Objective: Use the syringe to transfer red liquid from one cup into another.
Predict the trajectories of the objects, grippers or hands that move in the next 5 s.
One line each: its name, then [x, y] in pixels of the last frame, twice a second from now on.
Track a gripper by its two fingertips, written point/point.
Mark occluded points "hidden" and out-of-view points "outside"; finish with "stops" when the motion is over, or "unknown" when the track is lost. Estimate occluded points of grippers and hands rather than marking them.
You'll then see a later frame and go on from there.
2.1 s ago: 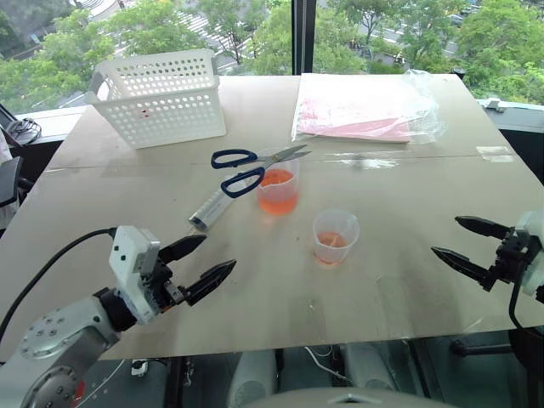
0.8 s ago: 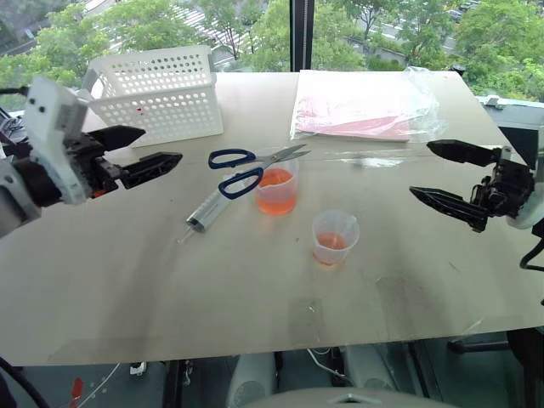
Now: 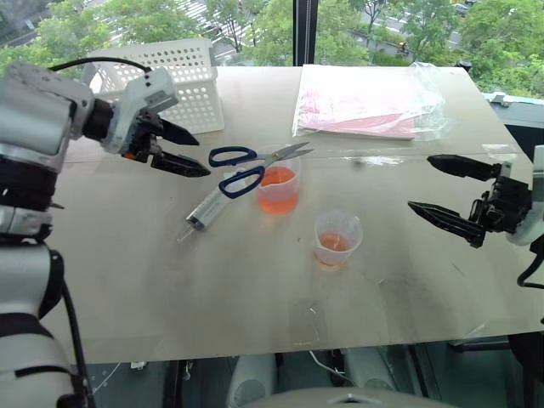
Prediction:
blue-handled scissors: [253, 166] [253, 166] [253, 166] [253, 166] [255, 165] [222, 153] [170, 145] [147, 177] [151, 197] [149, 211] [149, 211]
left gripper: [200, 144]/[211, 173] [218, 146]/[226, 174] [229, 153]/[234, 178] [228, 158]/[233, 181] [232, 166]/[235, 181] [204, 165]/[207, 173] [158, 165]/[163, 171] [137, 195]/[142, 200] [134, 206]/[145, 213] [124, 177]/[156, 190] [161, 104]/[200, 113]
right gripper: [427, 158]/[407, 202] [430, 168]/[408, 210] [432, 172]/[409, 213] [433, 171]/[408, 212] [434, 172]/[409, 213] [433, 168]/[410, 211] [429, 166]/[408, 209] [419, 171]/[402, 218] [412, 172]/[401, 226] [406, 175]/[399, 227] [400, 159]/[388, 207]

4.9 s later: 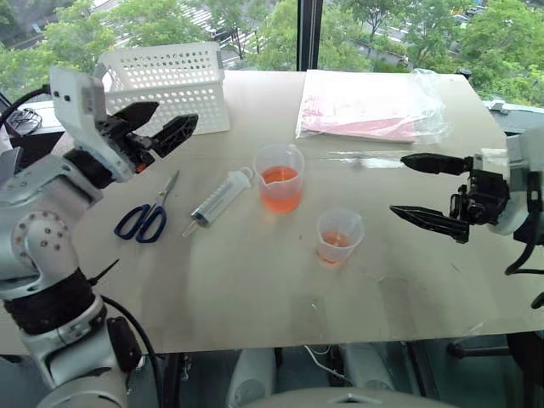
clear plastic syringe: [217, 201] [217, 201] [217, 201] [217, 201] [216, 186] [195, 132] [275, 66] [285, 130] [290, 142] [291, 149] [292, 150]
left gripper: [159, 103]/[198, 115] [180, 132]/[214, 143] [204, 168]/[232, 180] [224, 172]/[241, 190] [219, 166]/[231, 180] [192, 111]/[203, 117] [259, 48]/[283, 55] [275, 116]/[293, 130] [282, 131]/[299, 144] [282, 138]/[299, 151] [285, 138]/[301, 151]
right gripper: [400, 159]/[389, 207] [402, 162]/[390, 211] [405, 166]/[391, 216] [410, 173]/[392, 224] [404, 179]/[385, 230] [401, 173]/[382, 223] [403, 159]/[383, 208] [398, 98]/[364, 142] [367, 84]/[340, 109] [333, 92]/[308, 113] [315, 98]/[298, 115]

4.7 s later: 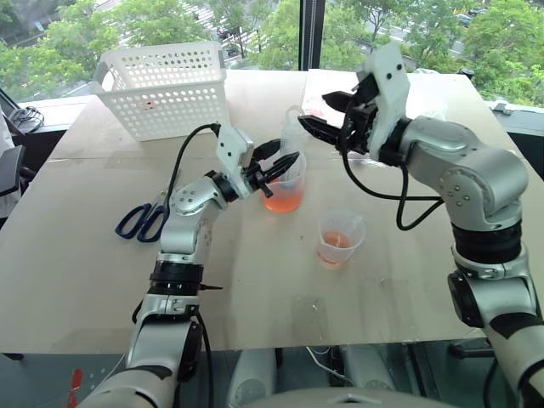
clear plastic syringe: [292, 150] [293, 149] [292, 146] [287, 142] [285, 143] [283, 140] [283, 137] [273, 125] [264, 115] [277, 102] [327, 127]
left gripper: [284, 139]/[300, 152] [285, 137]/[302, 151] [284, 134]/[301, 148] [279, 131]/[296, 144] [277, 133]/[295, 145] [275, 133]/[292, 145] [275, 136]/[293, 147] [263, 123]/[283, 133] [252, 112]/[273, 120] [263, 97]/[286, 106] [313, 124]/[334, 138]
right gripper: [321, 95]/[298, 117] [311, 99]/[299, 113] [300, 99]/[296, 107] [293, 94]/[288, 101] [290, 94]/[286, 101] [287, 88]/[283, 95] [287, 80]/[284, 88] [322, 111]/[315, 128] [372, 153]/[361, 186] [419, 178]/[403, 224] [440, 177]/[418, 222]

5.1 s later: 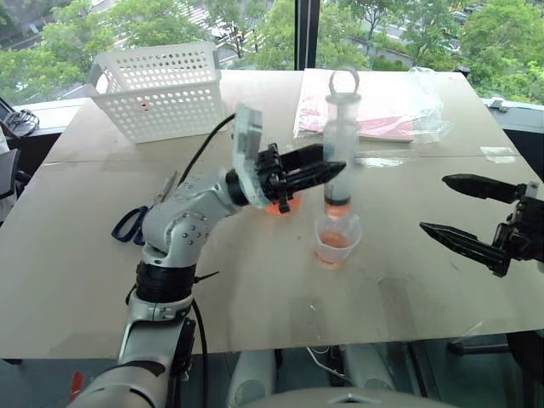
clear plastic syringe: [340, 148] [353, 187] [355, 187] [358, 188] [358, 190] [354, 194] [354, 203] [354, 200] [356, 153] [321, 157] [277, 176]
left gripper: [326, 146]/[347, 164] [342, 180]/[354, 205] [346, 180]/[358, 204] [349, 180]/[361, 204] [350, 183]/[362, 207] [348, 185]/[360, 208] [347, 192]/[360, 213] [347, 185]/[361, 207] [343, 140]/[364, 162] [307, 147]/[329, 160] [264, 170]/[284, 173]
right gripper: [442, 178]/[420, 224] [437, 145]/[407, 190] [416, 139]/[393, 171] [396, 133]/[379, 153] [380, 136]/[373, 147] [363, 144]/[357, 155] [356, 162]/[351, 173] [352, 160]/[345, 179] [385, 161]/[371, 206] [402, 179]/[388, 230] [412, 201]/[400, 253]

